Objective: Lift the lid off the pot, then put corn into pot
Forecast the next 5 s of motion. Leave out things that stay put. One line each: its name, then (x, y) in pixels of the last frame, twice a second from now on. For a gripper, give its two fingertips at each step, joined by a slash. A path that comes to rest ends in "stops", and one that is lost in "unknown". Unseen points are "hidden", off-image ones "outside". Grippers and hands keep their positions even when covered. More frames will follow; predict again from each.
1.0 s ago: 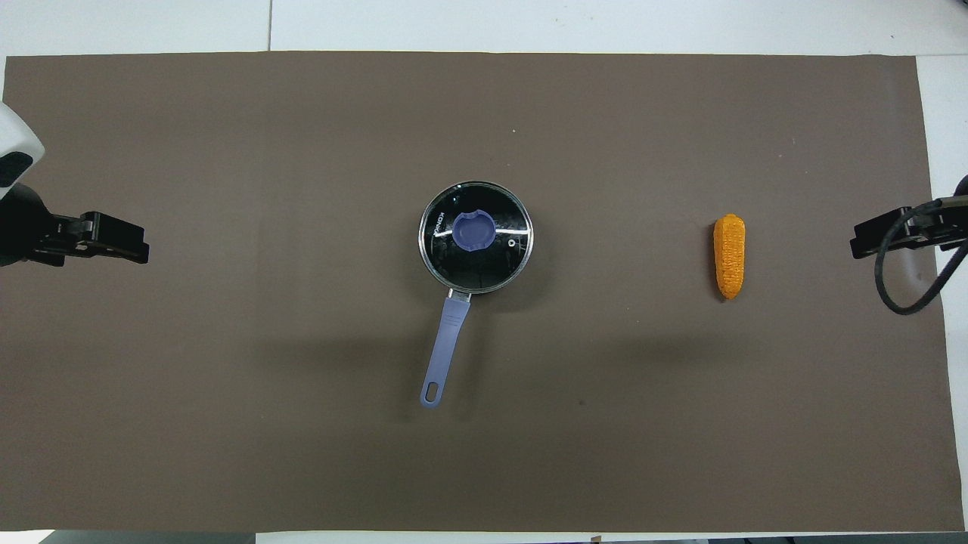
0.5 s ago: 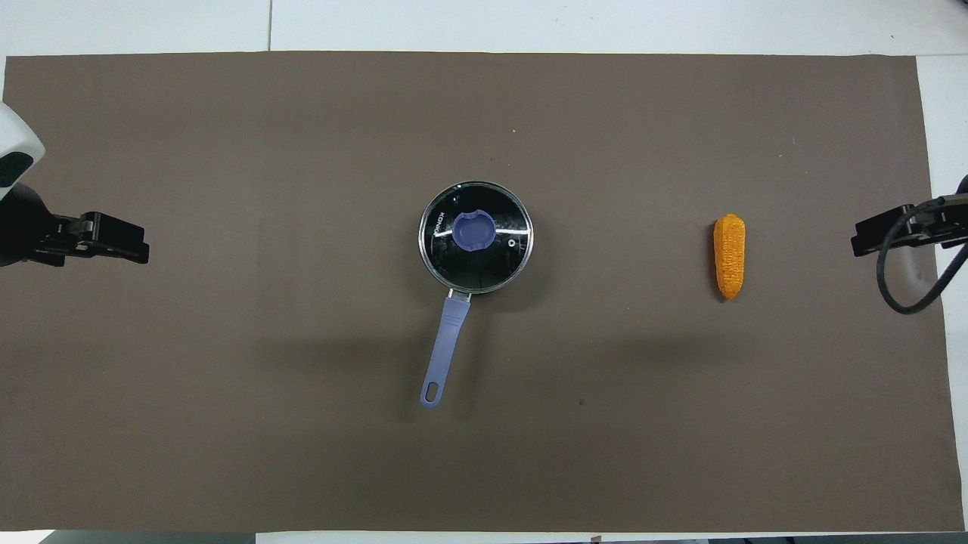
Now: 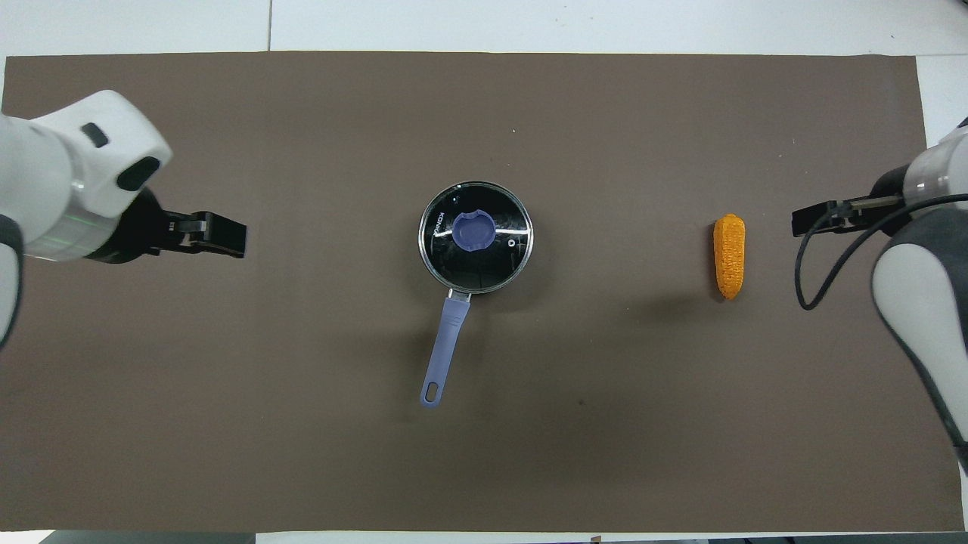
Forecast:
orange corn cob: (729, 255) (729, 255) (729, 255) (729, 255) (729, 255) (729, 255) (724, 244) (711, 230) (697, 216) stops
robot's left gripper: (236, 245)/(158, 244) (431, 210)/(363, 207) (484, 209)/(422, 205) (503, 219)/(442, 216) (502, 220)/(443, 219) (502, 221)/(443, 221) (504, 225)/(444, 226) (502, 227)/(445, 227) (501, 225)/(447, 226) (500, 231)/(446, 231) (494, 232)/(453, 232)
robot's right gripper: (865, 222)/(795, 228) (755, 229)/(699, 231) (754, 236)/(701, 237) (751, 243)/(703, 243) (746, 247)/(703, 249) (733, 249)/(709, 250) (730, 244)/(706, 245) (722, 209)/(694, 212) (701, 205)/(671, 208) stops

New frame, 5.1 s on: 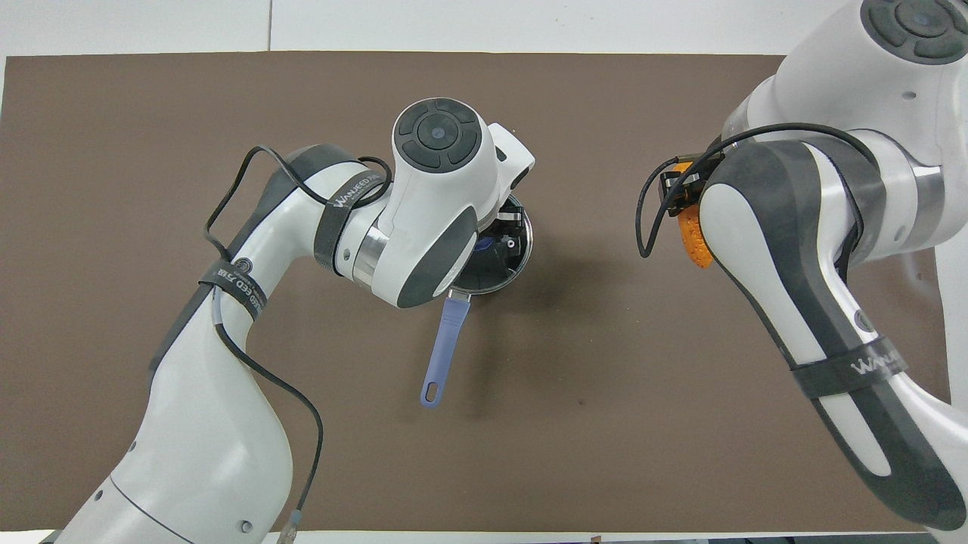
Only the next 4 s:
glass lid with blue knob: (476, 237) (478, 233) (354, 206) (177, 213) (181, 256) (188, 268) stops
orange corn cob: (694, 213) (694, 212) hidden (470, 236) (469, 243) (473, 239) stops
robot's left gripper: (494, 232)/(453, 232) (495, 223)/(453, 225) (383, 196)/(337, 200) (178, 204)/(137, 204) (184, 252)/(147, 252) (191, 263)/(154, 263) (159, 226)/(99, 223) (95, 230)/(19, 229) (102, 274)/(24, 275)
robot's right gripper: (699, 207)/(670, 209) (699, 203)/(669, 206) (604, 202)/(576, 204) (481, 210)/(455, 210) (477, 234)/(450, 233) (524, 210)/(463, 207) (764, 166)/(689, 160) (896, 200)/(813, 197) (904, 229)/(830, 228)

